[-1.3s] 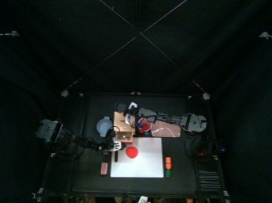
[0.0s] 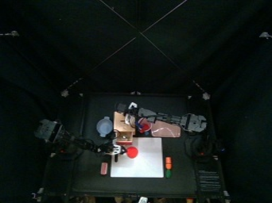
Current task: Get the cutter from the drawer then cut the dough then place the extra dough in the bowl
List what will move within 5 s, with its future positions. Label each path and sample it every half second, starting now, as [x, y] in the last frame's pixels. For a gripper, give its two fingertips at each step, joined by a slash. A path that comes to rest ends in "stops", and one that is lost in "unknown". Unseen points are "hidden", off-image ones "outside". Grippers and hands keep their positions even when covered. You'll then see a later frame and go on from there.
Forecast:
left gripper: [126, 152]/[126, 149] [118, 155]/[120, 152] [112, 154]/[114, 150] [107, 151]/[108, 147] [101, 149]/[103, 145] stops
right gripper: [130, 111]/[126, 123] [130, 110]/[126, 124] [130, 116]/[127, 130] [129, 123]/[128, 137] [129, 131]/[128, 145] [127, 132]/[127, 144] [126, 132]/[126, 143] [126, 133]/[125, 142] stops

